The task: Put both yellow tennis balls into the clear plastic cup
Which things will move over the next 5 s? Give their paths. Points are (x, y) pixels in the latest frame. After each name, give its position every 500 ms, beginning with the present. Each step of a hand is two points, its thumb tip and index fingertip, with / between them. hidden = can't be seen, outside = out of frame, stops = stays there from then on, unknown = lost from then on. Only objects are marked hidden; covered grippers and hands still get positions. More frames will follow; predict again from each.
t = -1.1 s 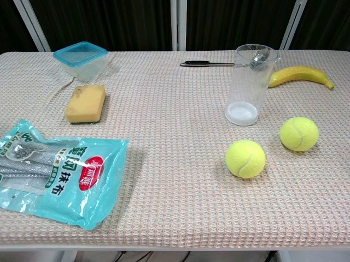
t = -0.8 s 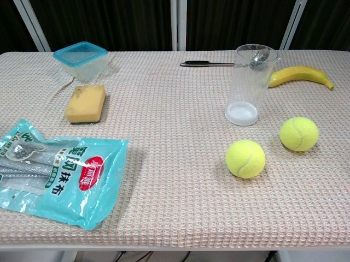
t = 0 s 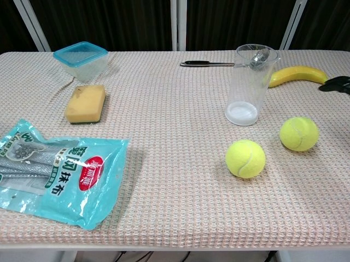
yellow tennis ball: (299, 134) (299, 134) (300, 135) (305, 26) (273, 16) (252, 70) (244, 103) stops
yellow tennis ball: (246, 159) (246, 159) (246, 159) (246, 159) (246, 159) (246, 159) (246, 159) (246, 159) (245, 156) (240, 123) (255, 48)
right five-fingered robot hand: (349, 141)/(320, 88) (305, 162)/(270, 110) (303, 154)/(279, 127) (299, 50)/(280, 15) (268, 39)/(252, 4) (260, 49)/(247, 6) (259, 84)/(234, 33) (258, 136)/(214, 83) (263, 176)/(217, 132) (247, 143)/(218, 113) (257, 70)/(234, 36)

